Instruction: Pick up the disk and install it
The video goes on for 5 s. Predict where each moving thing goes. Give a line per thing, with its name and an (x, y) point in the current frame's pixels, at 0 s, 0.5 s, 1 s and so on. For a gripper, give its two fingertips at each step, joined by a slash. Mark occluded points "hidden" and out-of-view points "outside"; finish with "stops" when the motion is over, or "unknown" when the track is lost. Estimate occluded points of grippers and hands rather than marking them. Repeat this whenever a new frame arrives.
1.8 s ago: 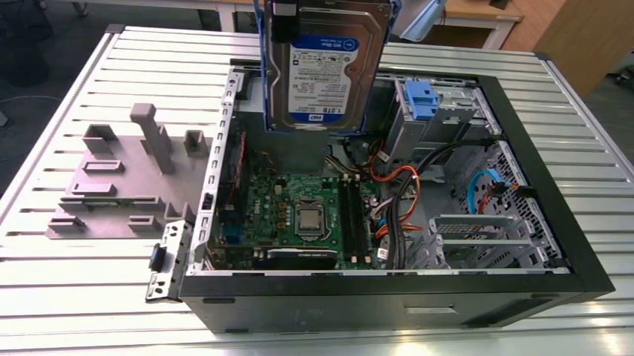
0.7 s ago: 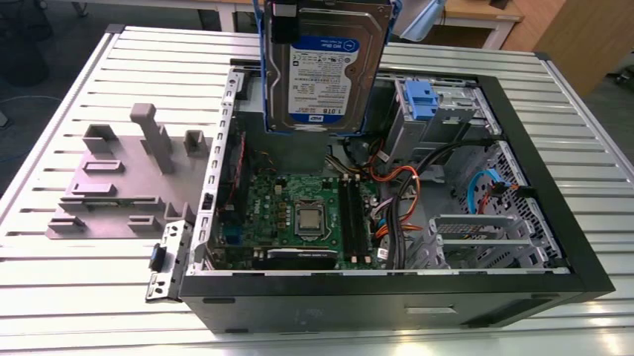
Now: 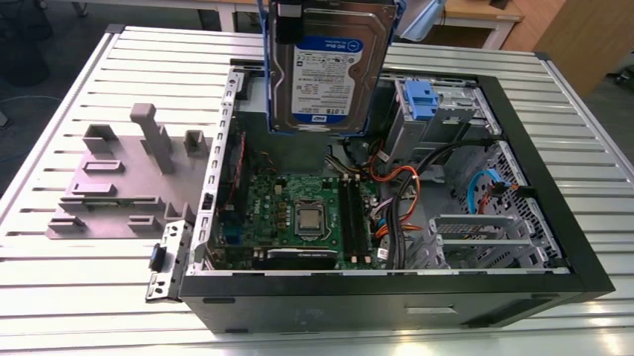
hard drive in blue caddy: (326, 63) (328, 63) (332, 64) (337, 64) (339, 64) (340, 64) (344, 65) (347, 65) (350, 65) stops
gripper: (290, 27)/(290, 43) (293, 27)/(293, 43) (296, 27)/(296, 43) (297, 27)/(297, 43) (305, 27)/(305, 44) (306, 28)/(306, 44) (310, 28)/(311, 44) (313, 28)/(314, 44) stops

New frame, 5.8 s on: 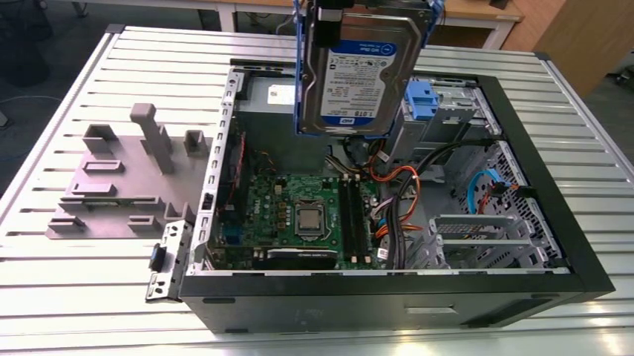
hard drive in blue caddy: (358, 67) (360, 67) (362, 67) (365, 67) (367, 67) (368, 67) (370, 67) (371, 67) stops
gripper: (323, 30)/(325, 46) (324, 30)/(326, 46) (327, 30)/(329, 46) (331, 30)/(333, 46) (333, 30)/(335, 46) (334, 30)/(337, 46) (336, 30)/(339, 47) (337, 30)/(340, 47) stops

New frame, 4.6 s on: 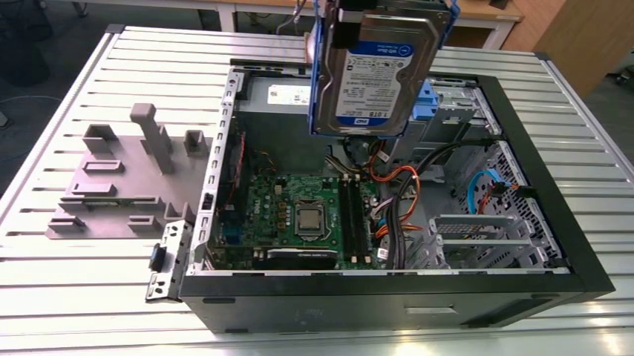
gripper: (340, 30)/(343, 47) (342, 30)/(345, 47) (343, 30)/(346, 47) (344, 31)/(347, 47) (345, 31)/(348, 47) (346, 31)/(350, 47) (348, 31)/(351, 47) (349, 31)/(352, 47) stops

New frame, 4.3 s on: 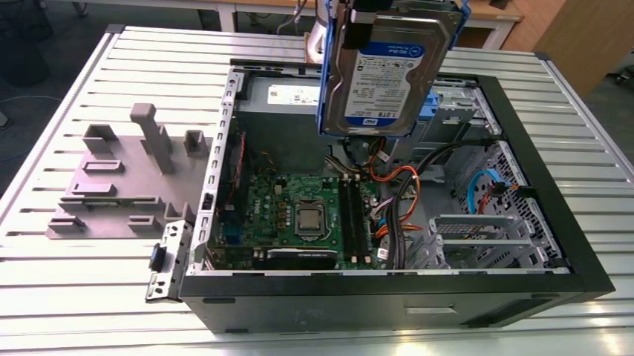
hard drive in blue caddy: (384, 67) (385, 67) (386, 67) (388, 67) (389, 67) (390, 68) (391, 68) (393, 68) (394, 68) stops
gripper: (351, 31)/(354, 47) (352, 31)/(355, 47) (354, 31)/(357, 47) (355, 31)/(359, 47) (356, 31)/(360, 47) (357, 31)/(361, 48) (359, 31)/(362, 48) (360, 31)/(363, 48) (361, 31)/(365, 48) (365, 32)/(369, 48) (367, 32)/(371, 48)

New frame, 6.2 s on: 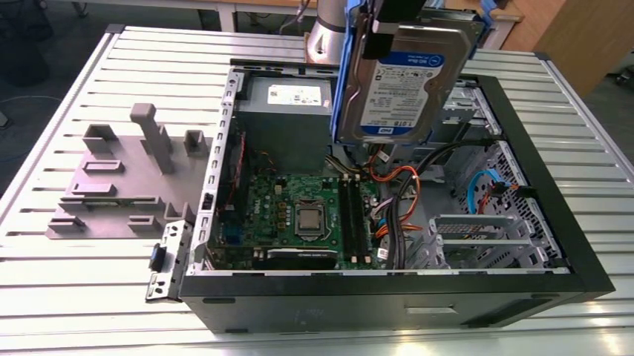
hard drive in blue caddy: (401, 75) (403, 78) (403, 79) (404, 81) (406, 89) (413, 96) (426, 97) (432, 99) stops
gripper: (369, 39)/(373, 56) (370, 43)/(375, 61) (370, 44)/(375, 61) (370, 44)/(375, 61) (372, 51)/(377, 69) (378, 58)/(384, 77) (397, 60)/(403, 79) (398, 60)/(404, 79) (398, 61)/(404, 81) stops

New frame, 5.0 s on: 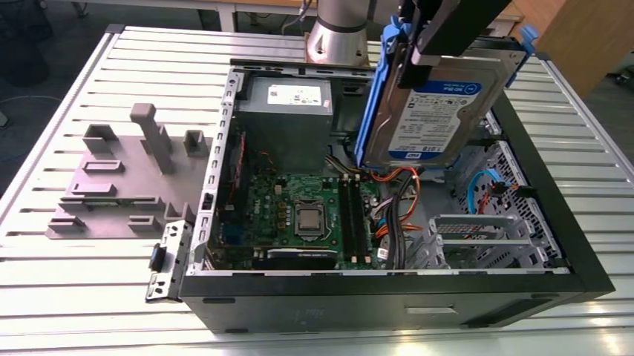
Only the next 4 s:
hard drive in blue caddy: (435, 102) (436, 102) (436, 102) (436, 102) (439, 106) (445, 110) (447, 113) (449, 117) (450, 122)
gripper: (401, 65)/(408, 84) (404, 65)/(410, 84) (404, 65)/(411, 84) (404, 65)/(411, 84) (405, 68)/(412, 88) (411, 73)/(418, 93) (415, 75)/(423, 95) (417, 84)/(424, 105) (417, 84)/(424, 105)

